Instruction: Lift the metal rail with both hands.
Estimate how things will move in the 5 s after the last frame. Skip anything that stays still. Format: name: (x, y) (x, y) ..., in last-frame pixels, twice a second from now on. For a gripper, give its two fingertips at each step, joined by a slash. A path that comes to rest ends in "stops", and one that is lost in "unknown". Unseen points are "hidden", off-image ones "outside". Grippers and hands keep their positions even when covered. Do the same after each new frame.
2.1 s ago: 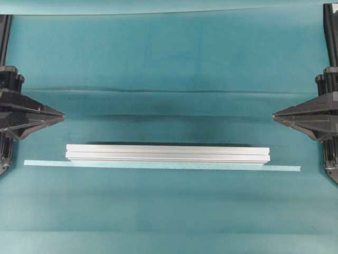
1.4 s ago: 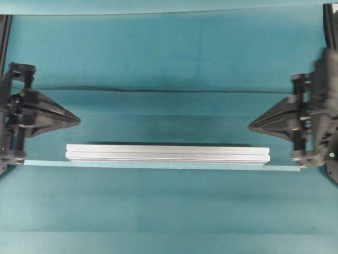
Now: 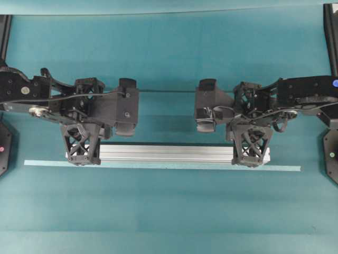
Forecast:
silver metal rail: (167, 154) (167, 154) (167, 154) (167, 154) (167, 154) (167, 154) (167, 154) (167, 154) (168, 153) (168, 149) (168, 143)
robot's left gripper: (119, 136)/(119, 136) (121, 122)/(117, 154) (121, 126)/(117, 159) (124, 132)/(120, 164) (126, 137)/(122, 167) (127, 139)/(123, 169) (129, 142)/(125, 170) (128, 154)/(126, 165) (128, 154)/(126, 165) (124, 148)/(122, 161) (118, 139)/(116, 152)
robot's right gripper: (224, 141)/(224, 140) (220, 151)/(220, 129) (221, 162)/(221, 128) (217, 166)/(218, 133) (219, 169)/(219, 137) (215, 170)/(216, 140) (216, 170)/(216, 141) (216, 164)/(217, 151) (216, 164)/(217, 151) (221, 160)/(222, 146) (225, 156)/(226, 141)

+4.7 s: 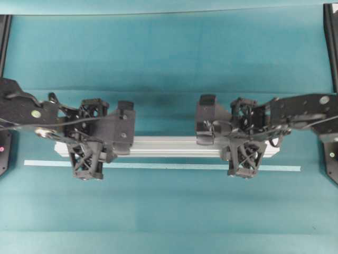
silver metal rail: (167, 147) (168, 141) (168, 130) (171, 115) (171, 105) (172, 102) (172, 102) (173, 107) (174, 121) (174, 135) (172, 141)
robot's left gripper: (121, 145)/(119, 157) (118, 135)/(116, 149) (112, 123)/(111, 138) (106, 108)/(104, 125) (109, 97)/(107, 115) (110, 95)/(108, 114) (110, 96)/(109, 114) (110, 100)/(108, 118) (111, 119)/(110, 134) (113, 130)/(112, 143) (119, 137)/(117, 150)
robot's right gripper: (222, 157)/(223, 143) (227, 156)/(228, 140) (232, 146)/(233, 129) (246, 135)/(247, 116) (253, 127)/(253, 107) (253, 127)/(254, 106) (254, 126)/(254, 106) (254, 130)/(255, 110) (244, 147)/(245, 131) (239, 151)/(241, 136) (231, 156)/(233, 142)

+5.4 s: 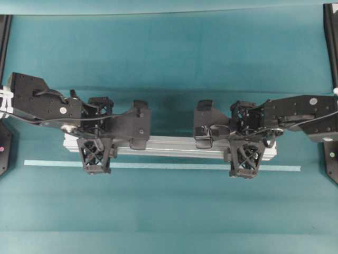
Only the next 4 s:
silver metal rail: (170, 147) (167, 151) (167, 153) stops
robot's left gripper: (120, 140)/(118, 152) (117, 147)/(116, 158) (118, 147)/(117, 159) (120, 150)/(120, 162) (124, 150)/(123, 162) (124, 151)/(124, 162) (124, 151)/(123, 163) (126, 142)/(123, 173) (127, 125)/(124, 161)
robot's right gripper: (225, 160)/(226, 146) (223, 164)/(223, 150) (222, 165)/(222, 152) (221, 165)/(222, 152) (222, 165)/(222, 152) (221, 164)/(221, 151) (225, 171)/(226, 143) (222, 171)/(223, 142) (218, 164)/(219, 131)

